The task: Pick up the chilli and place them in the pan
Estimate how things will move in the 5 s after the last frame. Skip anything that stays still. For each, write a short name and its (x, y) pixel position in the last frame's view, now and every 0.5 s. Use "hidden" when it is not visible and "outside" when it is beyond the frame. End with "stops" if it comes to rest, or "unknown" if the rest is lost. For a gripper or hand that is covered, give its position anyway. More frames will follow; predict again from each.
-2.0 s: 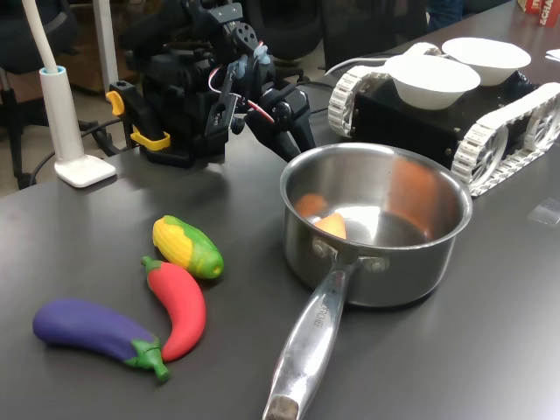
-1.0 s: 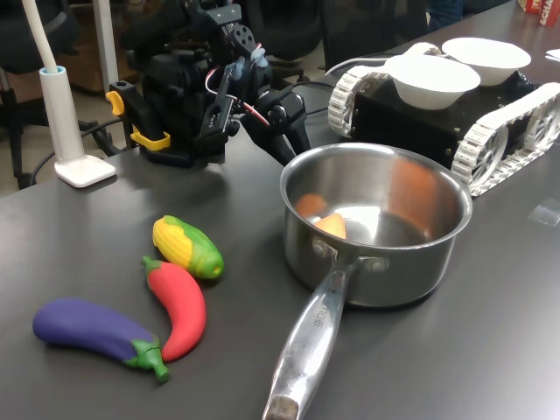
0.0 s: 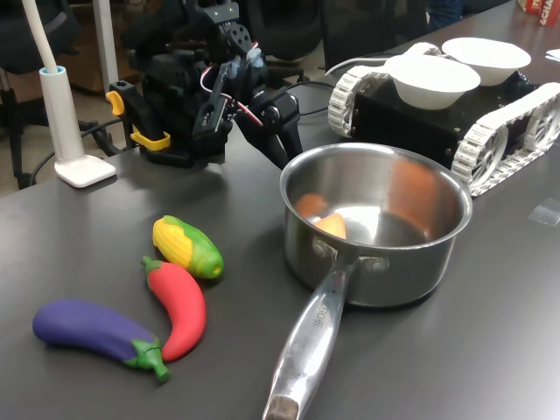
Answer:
robot's right gripper: (302, 169) (299, 151) (309, 116) (309, 78) (306, 65) (276, 49) (217, 76) (182, 110) (145, 123) (126, 147) (136, 164)

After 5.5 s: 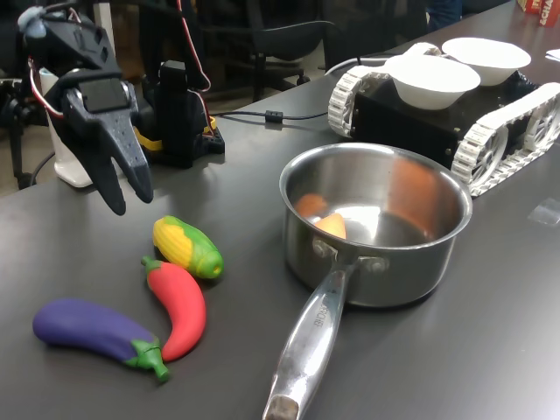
red chilli pepper: (181, 306) (181, 306) (181, 306) (181, 306) (181, 306) (181, 306) (181, 306) (181, 304) (181, 300) (161, 298) (141, 296)
purple eggplant: (98, 333) (98, 333) (98, 333) (98, 333) (98, 333) (98, 333) (98, 333) (95, 332) (91, 330) (63, 321) (34, 312)
yellow and green corn cob: (187, 248) (187, 248) (187, 248) (187, 248) (187, 248) (187, 248) (187, 248) (193, 246) (203, 244) (200, 246) (197, 248)
robot's right gripper: (146, 185) (152, 195) (147, 200) (143, 237) (158, 255) (175, 266) (179, 276) (177, 284) (169, 290) (164, 288) (152, 278)

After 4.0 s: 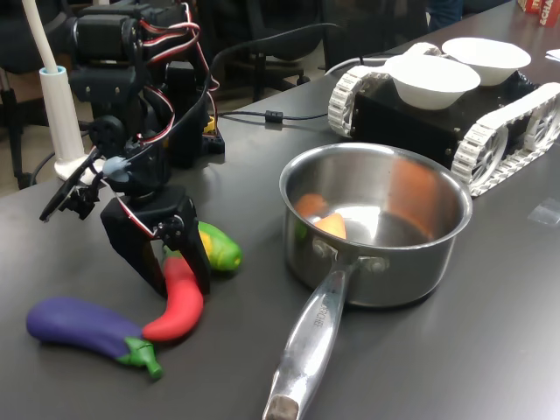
red chilli pepper: (181, 300) (161, 298) (141, 296) (131, 233) (122, 171) (156, 120) (197, 77) (268, 67) (336, 85) (371, 121) (383, 152)
purple eggplant: (91, 330) (63, 321) (34, 312) stops
robot's right gripper: (169, 290) (164, 288) (152, 278) (140, 220) (137, 156) (169, 97) (221, 36) (295, 19) (365, 51) (410, 72) (399, 147)

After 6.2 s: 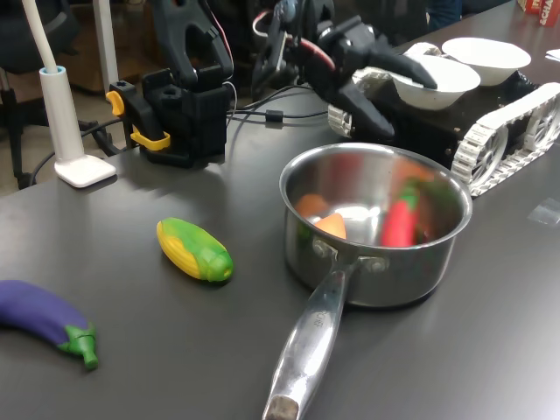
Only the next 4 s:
red chilli pepper: (400, 222) (390, 226) (381, 229) (375, 231) stops
robot's right gripper: (417, 92) outside outside (341, 3) (335, 33) (327, 103) (309, 158) (306, 165) (305, 165)

